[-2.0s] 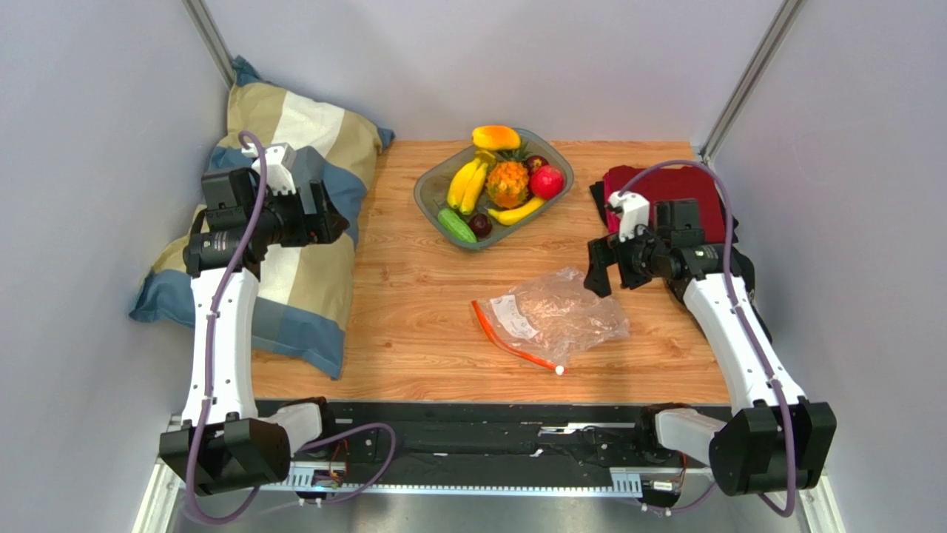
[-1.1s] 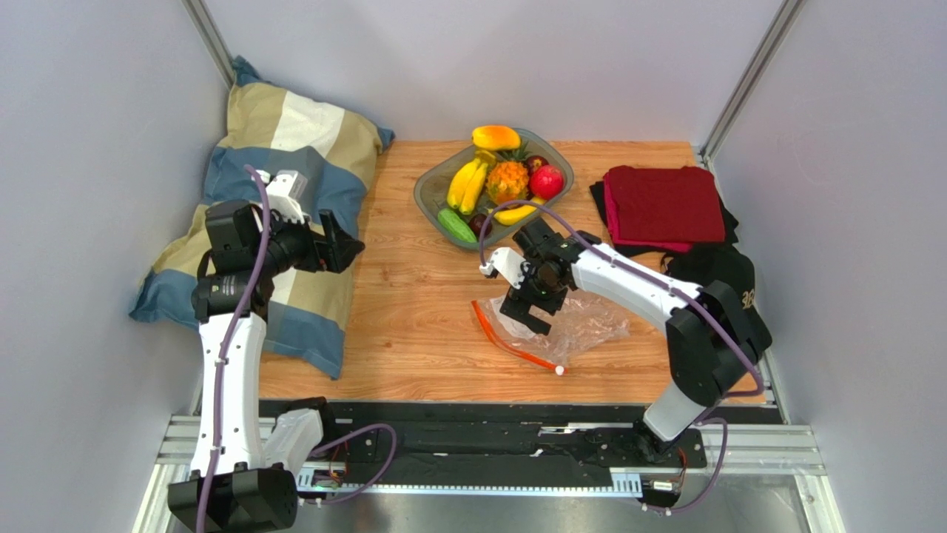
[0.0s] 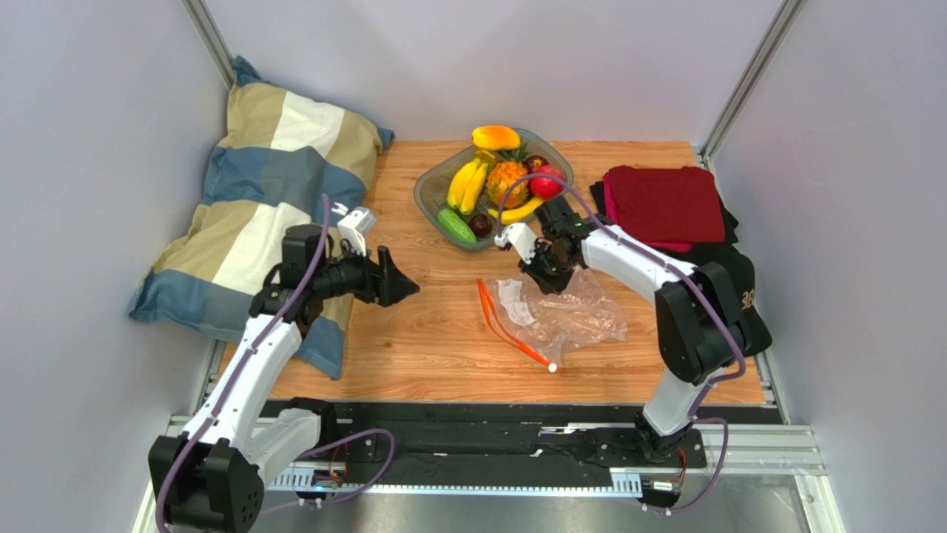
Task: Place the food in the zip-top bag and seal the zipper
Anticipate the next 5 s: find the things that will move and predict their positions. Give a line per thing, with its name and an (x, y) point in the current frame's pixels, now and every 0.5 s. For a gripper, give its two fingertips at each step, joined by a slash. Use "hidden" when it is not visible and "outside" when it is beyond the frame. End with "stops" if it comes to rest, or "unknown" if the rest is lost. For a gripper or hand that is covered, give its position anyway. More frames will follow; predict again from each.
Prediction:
clear zip-top bag: (553, 315) (523, 305) (512, 296) (515, 270) (523, 266) (524, 264) (536, 253) (567, 249) (586, 246) stops
orange-yellow mango: (496, 138) (496, 138) (496, 138) (496, 138) (496, 138) (496, 138) (496, 138) (496, 138) (496, 138) (496, 139) (473, 149)
robot's left gripper: (396, 279)/(418, 286) (428, 289)/(449, 293) (454, 291)/(456, 292) (471, 242)/(471, 242) (505, 246)/(505, 246) (503, 247)/(503, 247) (478, 238)/(478, 238) (484, 193)/(510, 201) (489, 162)/(523, 169) (491, 177)/(524, 183) (508, 169)/(508, 169)
robot's right gripper: (543, 293)/(543, 293) (527, 280)/(527, 280) (520, 277)/(520, 277) (528, 224)/(554, 216) (512, 244)/(534, 232) (530, 253)/(530, 253) (584, 243)/(584, 243) (599, 244)/(599, 244) (619, 242)/(619, 242) stops

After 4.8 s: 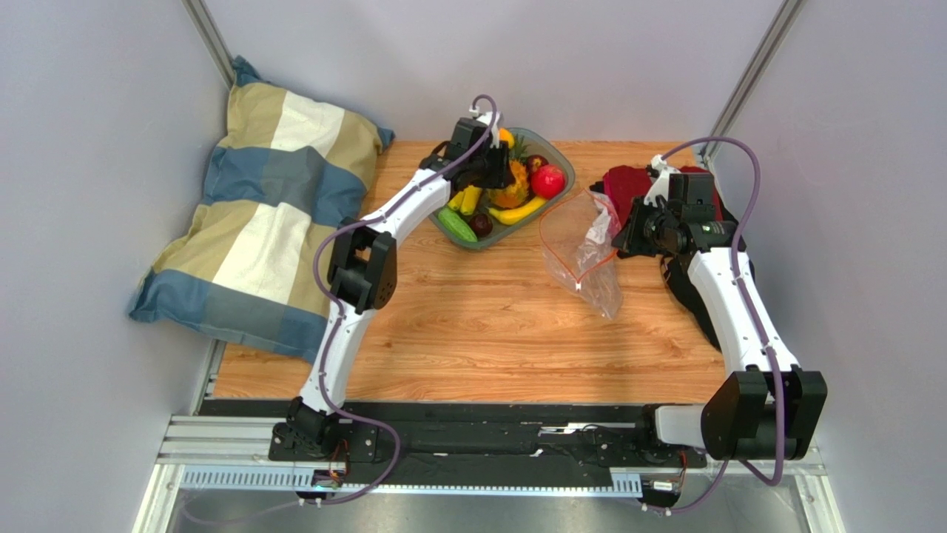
clear zip-top bag: (583, 249) (583, 249) (582, 249) (582, 251) (581, 252) (580, 252) (580, 252) (579, 252) (578, 252) (571, 253) (553, 258)
orange-yellow mango: (493, 139) (430, 170) (388, 195) (386, 204) (387, 205) (385, 206) (400, 207) (404, 207) (409, 207) (462, 159) (536, 180)
green cucumber: (457, 225) (461, 225) (464, 225) (468, 225) (471, 225) (472, 225) (472, 225) (472, 225) (472, 225) (478, 227) (481, 228)
dark purple plum: (481, 225) (485, 224) (488, 224) (491, 223) (495, 222) (496, 222) (496, 222) (496, 222) (496, 222) (503, 223) (506, 224)
robot's left gripper: (499, 180)/(513, 181) (500, 156)/(522, 159) (491, 174)/(523, 175) (495, 183)/(527, 183) (492, 193)/(521, 192) (380, 118)/(413, 132) (379, 207)/(400, 220) (386, 192)/(410, 210) (397, 208)/(415, 224) (411, 172)/(430, 181) (538, 194)/(551, 210)
robot's right gripper: (614, 243)/(614, 243) (613, 242)/(613, 242) (612, 242)/(612, 242) (609, 243)/(609, 243) (606, 243)/(606, 243) (604, 242)/(604, 242) (602, 241)/(602, 241) (596, 240)/(596, 240) (596, 240)/(596, 240) (584, 237)/(584, 237) (566, 224)/(566, 224)

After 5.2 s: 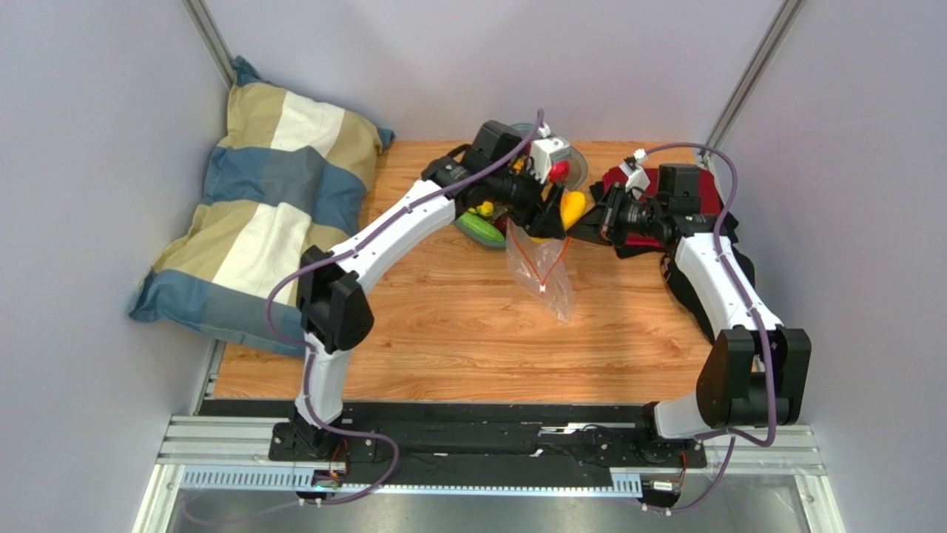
clear zip-top bag: (543, 261) (578, 259) stops
orange-yellow mango: (573, 209) (549, 262) (589, 281) stops
toy pineapple: (522, 173) (522, 173) (522, 173) (523, 174) (525, 174) (527, 174) (526, 175) (523, 172) (518, 161) (501, 175) (483, 191)
banana bunch: (479, 184) (479, 184) (479, 184) (480, 185) (482, 185) (487, 181) (488, 179) (488, 175) (489, 170) (503, 168) (512, 161)
green cucumber: (481, 228) (481, 228) (481, 228) (481, 228) (480, 225) (479, 217) (474, 214) (468, 212) stops
dark red apple: hidden (534, 150) (534, 150) (534, 150) (537, 150) (548, 151) (553, 155) stops
robot's left gripper: (548, 219)/(564, 235) (518, 174)/(545, 190) (500, 138)/(529, 138) (503, 159)/(533, 147) (503, 179)/(529, 162) (508, 174)/(532, 155) (512, 168)/(533, 159) (513, 161)/(531, 156) (509, 145)/(528, 144) (495, 152)/(514, 155) (475, 160)/(505, 174)
robot's right gripper: (565, 230)/(565, 230) (583, 235)/(583, 235) stops

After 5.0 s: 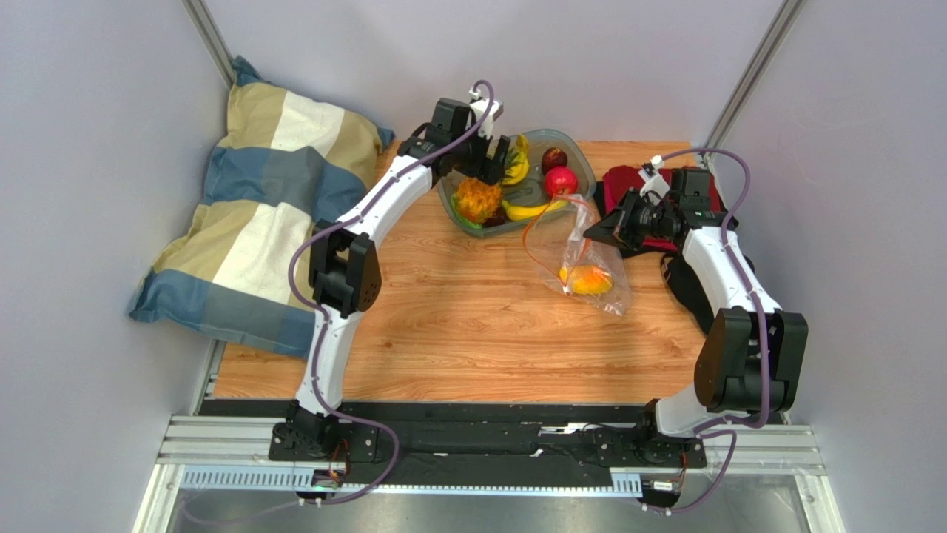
clear zip-top bag: (579, 256) (579, 256) (579, 256) (579, 255) (570, 250) (547, 237) (547, 251) (556, 264) (573, 270) (605, 288) (613, 307)
orange-yellow mango: (586, 280) (586, 280) (586, 280) (586, 279) (574, 277) (541, 273) (550, 281) (559, 285) (581, 293) (608, 314) (612, 330)
toy pineapple: (482, 191) (490, 197) (488, 200) (490, 190) (487, 166) (470, 130) (530, 148) (560, 195) (552, 225) (565, 247) (575, 257)
green cucumber: (466, 212) (463, 209) (461, 212) (459, 207) (459, 201) (459, 194) (459, 194) hidden (459, 194) stops
robot's left gripper: (475, 160)/(505, 174) (489, 148)/(513, 173) (501, 170)/(521, 197) (510, 169)/(510, 169) (504, 130)/(504, 130) (484, 93)/(484, 93) (568, 116)/(568, 116) (565, 174)/(565, 174) (566, 202)/(566, 203) (528, 170)/(538, 184) (517, 228)/(524, 231)
robot's right gripper: (585, 233)/(585, 233) (585, 233)/(585, 233) (586, 233)/(586, 233) (586, 233)/(586, 233) (578, 221)/(578, 221) (568, 199)/(568, 199) (569, 228)/(569, 228) (576, 224)/(576, 224) (576, 219)/(576, 219) (582, 223)/(582, 223) (593, 248)/(593, 248)

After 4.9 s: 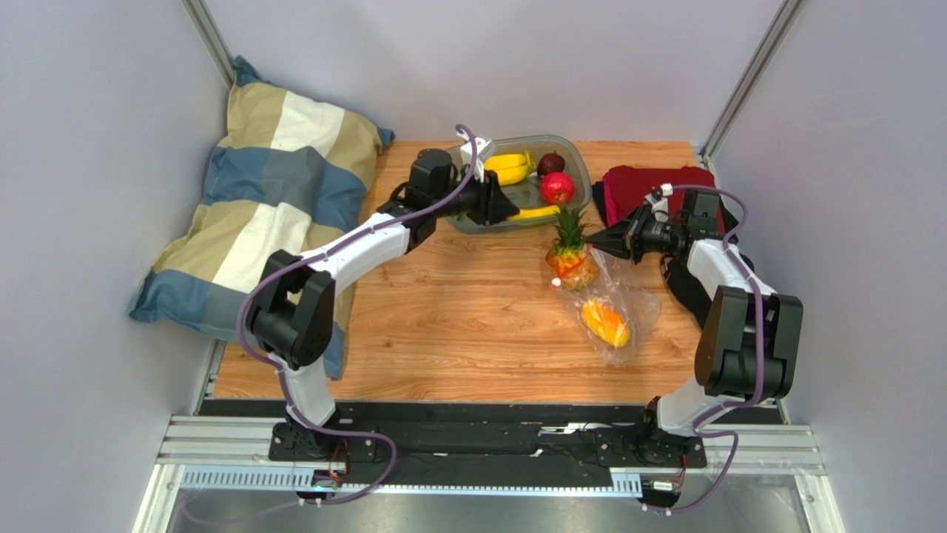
clear zip-top bag: (608, 301) (629, 327) (629, 327) (629, 327) (625, 330) (611, 331) (537, 293) (523, 313) (530, 323) (536, 326) (537, 330)
orange-yellow mango: (605, 323) (632, 349) (633, 351) (633, 351) (629, 356) (611, 358) (547, 311) (520, 336) (520, 348) (525, 352) (527, 356)
toy pineapple: (571, 255) (586, 265) (585, 268) (583, 269) (582, 274) (576, 278) (526, 243) (518, 276) (524, 288) stops
robot's left gripper: (514, 207)/(520, 211) (532, 251)/(542, 252) (547, 247)/(572, 244) (564, 261)/(591, 256) (573, 257)/(599, 247) (579, 258)/(579, 258) (522, 211)/(522, 211) (527, 258)/(527, 258) (486, 244)/(503, 253) (490, 260)/(509, 264) (498, 272)/(514, 274)
robot's right gripper: (587, 238)/(587, 238) (599, 267)/(599, 267) (599, 269)/(599, 269) (596, 269)/(596, 269) (591, 271)/(591, 271) (584, 269)/(584, 269) (535, 233)/(535, 233) (539, 280)/(539, 280) (546, 277)/(546, 277) (544, 281)/(544, 281) (543, 284)/(543, 284)

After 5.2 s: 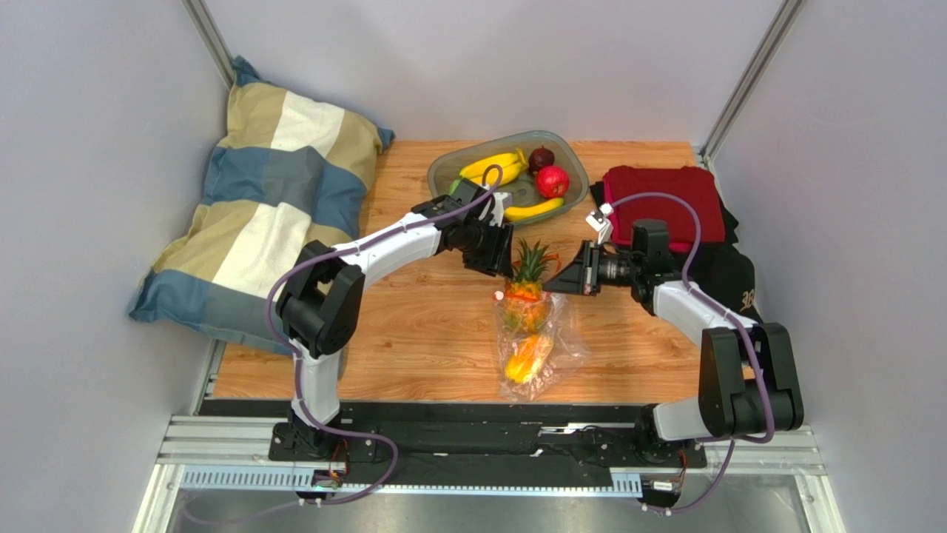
clear zip-top bag: (537, 332) (539, 335) (544, 338) (526, 293) (522, 267) (521, 278) (542, 279) stops
orange-yellow mango: (528, 358) (532, 363) (543, 369) (521, 337) (510, 312) (496, 324) (528, 327) (511, 330) stops
toy pineapple: (525, 296) (526, 298) (527, 303) (527, 280) (525, 257) (527, 270) (555, 275) (546, 274) stops
robot's left gripper: (497, 275)/(513, 277) (501, 276)/(515, 278) (506, 278)/(506, 278) (501, 246)/(501, 246) (489, 208)/(489, 208) (494, 245)/(494, 245) (511, 222)/(511, 222) (483, 153)/(503, 165) (463, 167)/(484, 172) (464, 175)/(486, 178) (467, 181)/(489, 182)
robot's right gripper: (542, 286)/(542, 286) (540, 289)/(540, 289) (541, 286)/(541, 286) (544, 269)/(544, 269) (554, 238)/(554, 238) (552, 271)/(552, 271) (560, 275)/(560, 275) stops

